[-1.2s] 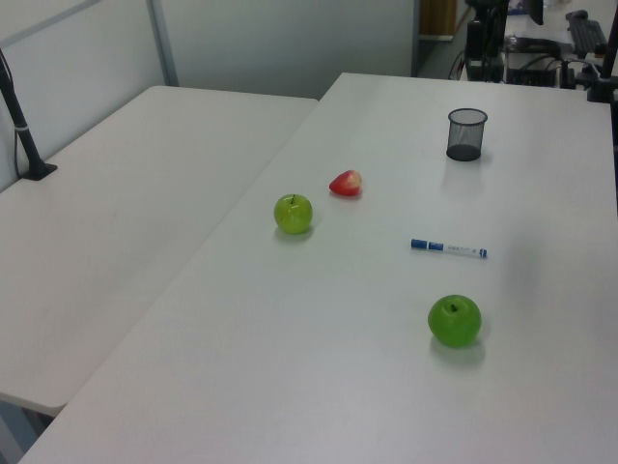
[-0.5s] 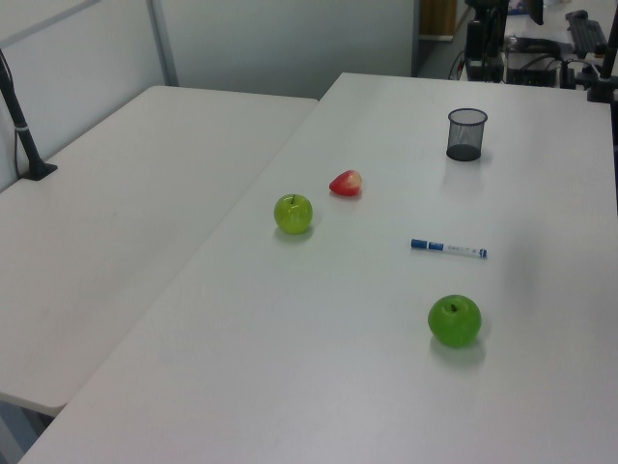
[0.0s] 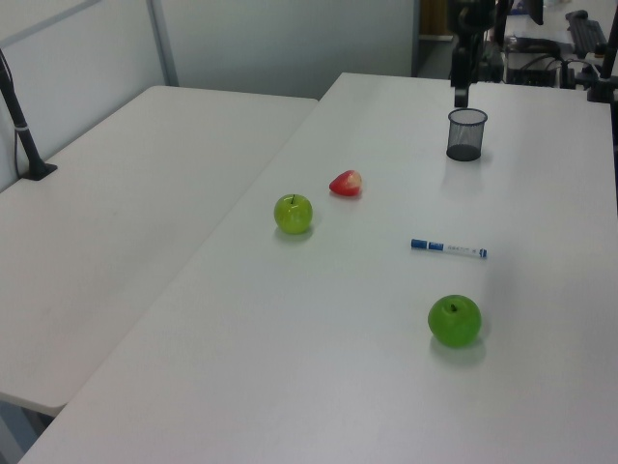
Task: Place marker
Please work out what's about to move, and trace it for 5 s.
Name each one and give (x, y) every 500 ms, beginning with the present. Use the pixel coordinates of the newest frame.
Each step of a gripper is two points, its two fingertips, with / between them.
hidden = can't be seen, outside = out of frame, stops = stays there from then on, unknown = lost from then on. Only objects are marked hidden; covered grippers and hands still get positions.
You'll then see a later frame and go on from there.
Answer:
blue and white marker: (449, 248) (449, 248) (449, 248) (449, 248) (449, 248) (449, 248) (450, 246) (449, 234) (450, 191) (461, 138) (479, 98)
gripper: (470, 84)/(461, 106) (448, 128)/(440, 151) (437, 194)/(427, 218) (435, 215)/(427, 240) (431, 224)/(423, 248) (431, 235)/(426, 251) (428, 241)/(426, 246) (427, 238)/(425, 243) (426, 187)/(424, 192) (438, 124)/(436, 128) (455, 96)/(453, 99)

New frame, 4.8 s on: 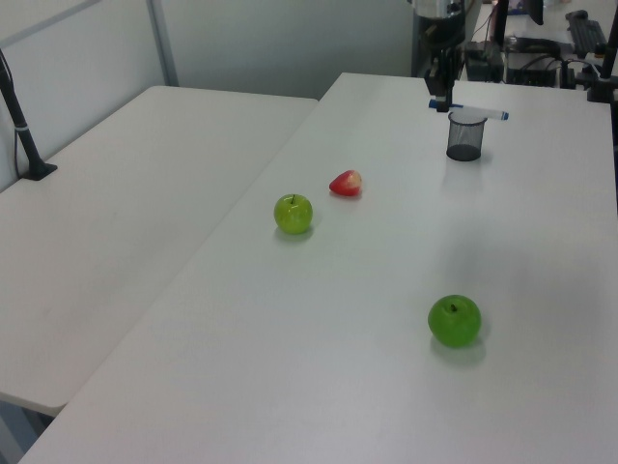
blue and white marker: (468, 110) (490, 84) (485, 73) (467, 72) (454, 83) (451, 101) (456, 114) (464, 127) stops
gripper: (445, 108)/(442, 112) (473, 81)/(470, 84) (464, 68)/(461, 71) (445, 63)/(442, 65) (439, 68)/(435, 71) (438, 95)/(435, 98) (440, 95)/(434, 100) (448, 86)/(431, 102) (437, 83)/(420, 99) (421, 75)/(406, 93) (462, 71)/(453, 91)

